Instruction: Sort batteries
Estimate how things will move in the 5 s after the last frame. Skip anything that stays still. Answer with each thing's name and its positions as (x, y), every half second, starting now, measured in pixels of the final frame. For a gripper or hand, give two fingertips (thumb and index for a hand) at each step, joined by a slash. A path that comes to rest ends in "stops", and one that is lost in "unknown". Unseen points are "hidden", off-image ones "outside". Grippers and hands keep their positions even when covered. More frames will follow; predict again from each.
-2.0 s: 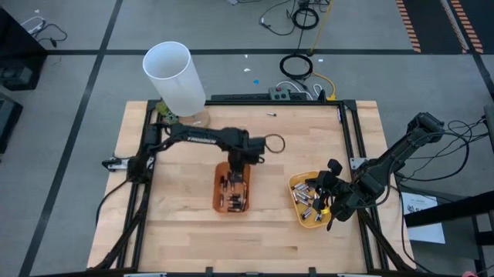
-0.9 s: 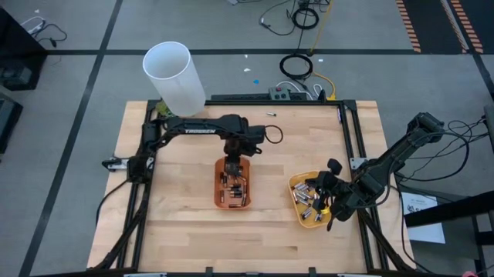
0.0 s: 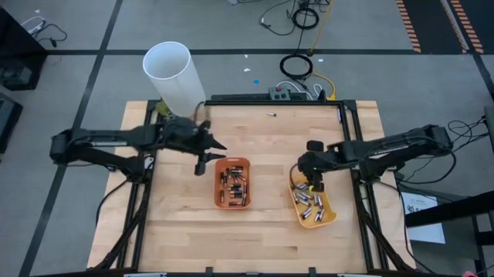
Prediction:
yellow plastic tray: (312, 199) (312, 199) (297, 191) (279, 183) (276, 181) stops
robot's left gripper: (227, 149)/(226, 156) (225, 150)/(224, 157) (225, 151)/(224, 158) (225, 151)/(224, 158) (224, 152)/(224, 159) (225, 149)/(225, 157) (225, 152)/(224, 159) (225, 147)/(225, 155) (247, 122)/(247, 128) (273, 110)/(273, 115) (276, 108)/(278, 112)
robot's right gripper: (303, 174)/(303, 165) (298, 180)/(297, 173) (293, 174)/(293, 174) (272, 160)/(272, 160) (267, 165)/(267, 164) (268, 164)/(269, 158) (273, 162)/(275, 157) (275, 156)/(277, 151) (283, 144)/(285, 138) (293, 153)/(296, 148) (294, 152)/(297, 146)

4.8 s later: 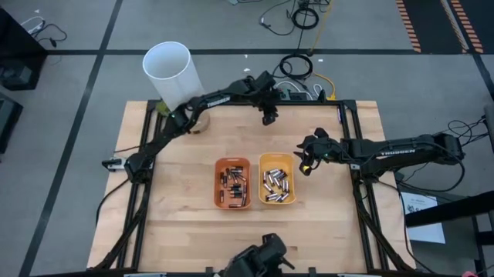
robot's left gripper: (277, 111)/(277, 116) (277, 106)/(279, 110) (270, 84)/(271, 90) (236, 113)/(235, 120) (210, 115)/(210, 123) (202, 133)/(202, 140) (216, 154)/(215, 161) (220, 160)/(219, 167) (223, 152)/(223, 159) (222, 138)/(223, 145) (223, 139)/(224, 146)
robot's right gripper: (294, 152)/(297, 146) (293, 152)/(296, 146) (295, 136)/(299, 132) (281, 116)/(284, 112) (269, 114)/(272, 110) (272, 116)/(274, 114) (275, 116)/(275, 116) (269, 125)/(269, 125) (272, 164)/(272, 164) (279, 171)/(279, 171) (279, 173)/(279, 168)

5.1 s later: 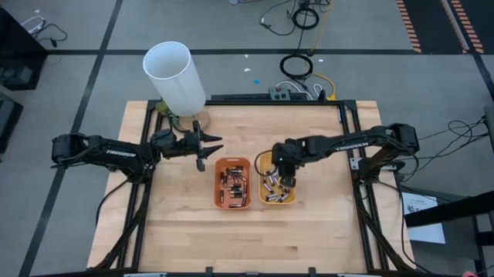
robot's right gripper: (280, 171)/(281, 166) (307, 132)/(309, 126) (307, 105)/(308, 98) (334, 124)/(332, 113) (342, 125)/(340, 113) (340, 127)/(339, 115) (341, 129)/(342, 119) (333, 133)/(337, 125) (328, 132)/(335, 125) (328, 134)/(333, 130) (324, 133)/(329, 129)

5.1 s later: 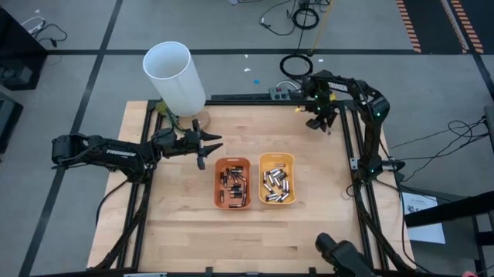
robot's right gripper: (325, 133)/(330, 129) (328, 132)/(334, 129) (323, 132)/(329, 129) (327, 134)/(333, 131) (327, 133)/(333, 131) (324, 133)/(331, 131) (320, 134)/(322, 133) (318, 130)/(318, 130) (295, 132)/(295, 132) (272, 162)/(272, 162) (272, 160)/(272, 159)

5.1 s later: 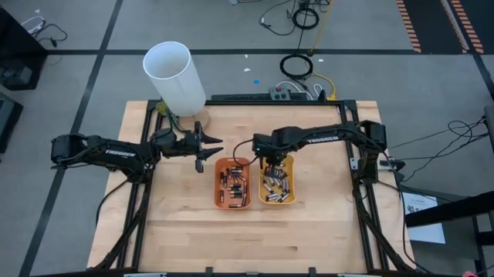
silver and black battery: (340, 115) hidden hidden hidden hidden hidden hidden (329, 124) (329, 124) (329, 124) hidden
hand on the right: outside outside outside (361, 261)/(374, 257) (357, 261)/(372, 254) (354, 261)/(371, 251) (351, 263)/(370, 251) outside outside (355, 269)/(364, 265) (352, 269)/(361, 267)
robot's right gripper: (271, 160)/(271, 159) (271, 162)/(271, 157) (297, 121)/(298, 117) (334, 113)/(335, 110) (337, 106)/(339, 102) (340, 104)/(340, 104) (340, 106)/(340, 106) (329, 112)/(329, 112) (320, 119)/(320, 118) (328, 126)/(331, 120) (329, 128)/(329, 127)

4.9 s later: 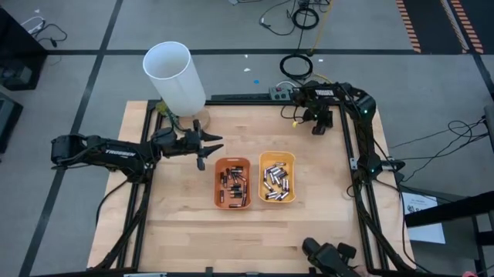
robot's left gripper: (223, 138)/(224, 145) (223, 138)/(224, 145) (223, 138)/(224, 145) (223, 139)/(224, 145) (223, 142)/(223, 149) (223, 142)/(223, 149) (223, 142)/(223, 149) (223, 141)/(223, 148) (207, 136)/(208, 142) (197, 146)/(196, 152) (196, 151)/(196, 157)
robot's right gripper: (330, 129)/(331, 127) (325, 124)/(325, 124) (314, 121)/(314, 121) (296, 129)/(296, 128) (276, 161)/(276, 161) (276, 178)/(276, 178) (278, 181)/(278, 180) (277, 181)/(278, 175) (271, 164)/(271, 158) (282, 163)/(283, 157) (297, 160)/(298, 154)

